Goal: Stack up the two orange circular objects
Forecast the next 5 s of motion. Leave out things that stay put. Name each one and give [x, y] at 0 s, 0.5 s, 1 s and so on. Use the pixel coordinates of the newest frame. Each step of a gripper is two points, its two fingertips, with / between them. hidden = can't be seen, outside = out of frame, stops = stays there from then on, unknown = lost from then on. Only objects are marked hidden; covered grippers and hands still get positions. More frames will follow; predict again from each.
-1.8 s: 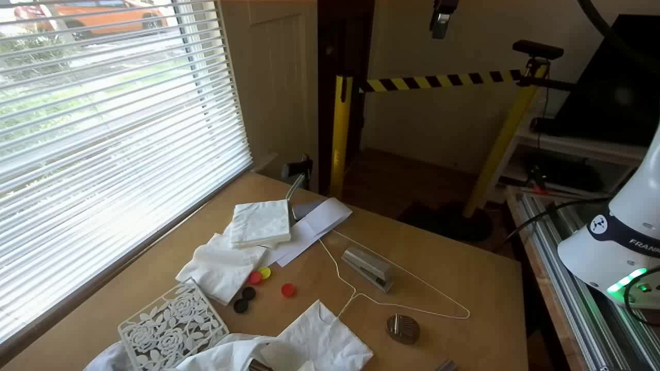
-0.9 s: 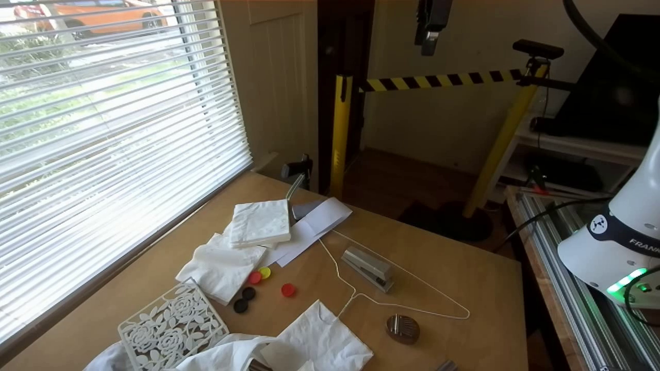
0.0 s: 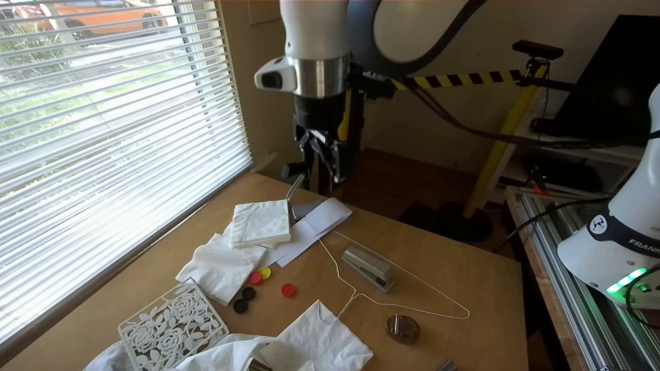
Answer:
gripper: [309, 163]/[333, 186] [305, 165]/[329, 188] [284, 179]/[305, 204] [251, 219]/[272, 243] [243, 230]/[264, 253] [251, 253]/[272, 275] [247, 259]/[267, 282] [244, 265]/[261, 286] stops

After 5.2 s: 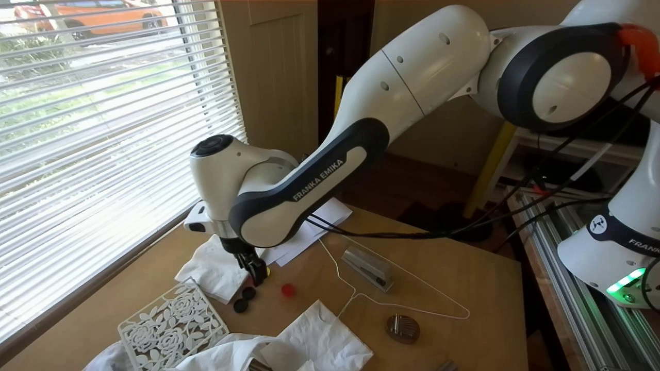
orange round cap: [255, 278] [255, 278] [255, 278] [255, 278] [255, 279] [255, 279] [248, 273] [262, 278] [291, 282] stops
gripper: [245, 265]/[259, 282] [251, 266]/[265, 283] [256, 270]/[269, 286] [253, 270]/[264, 285] [252, 273]/[262, 286] [255, 278]/[259, 283] [248, 273]/[249, 275] [264, 280]/[266, 282] [294, 282]/[296, 284] [296, 288]/[297, 289] [294, 290]/[296, 292]

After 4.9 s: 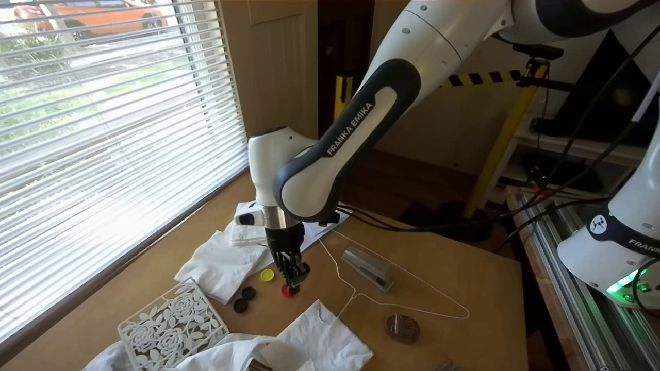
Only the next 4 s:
gripper: [294, 289]/[295, 291] [292, 291]/[294, 293] [290, 290]/[291, 292] [288, 291]/[289, 293] [287, 291]/[288, 292] [285, 289]/[290, 294] [281, 280]/[295, 296] [281, 277]/[297, 295] [279, 267]/[296, 287]

